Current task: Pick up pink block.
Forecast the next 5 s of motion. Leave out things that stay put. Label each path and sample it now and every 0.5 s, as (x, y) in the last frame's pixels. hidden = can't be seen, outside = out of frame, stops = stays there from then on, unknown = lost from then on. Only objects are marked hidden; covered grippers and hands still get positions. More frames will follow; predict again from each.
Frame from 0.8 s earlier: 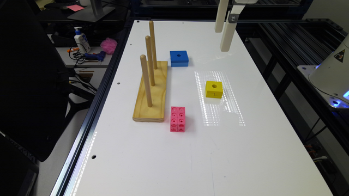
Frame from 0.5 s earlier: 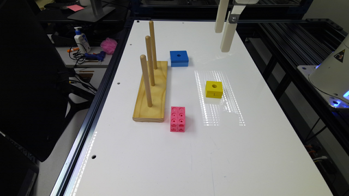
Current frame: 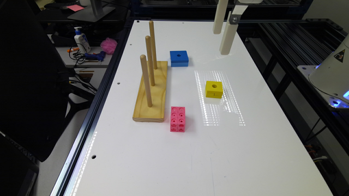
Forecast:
gripper: (219, 39) (200, 49) (194, 57) (193, 62) (189, 76) (186, 89) (185, 95) (183, 100) (182, 110) (175, 115) (176, 117)

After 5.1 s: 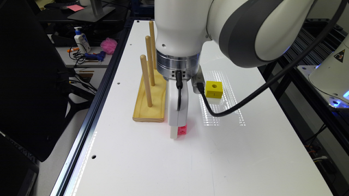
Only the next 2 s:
pink block: (179, 122) (179, 119) (180, 110) (182, 97) (183, 91)
gripper: (176, 117) (176, 116) (175, 109) (177, 92) (178, 84)

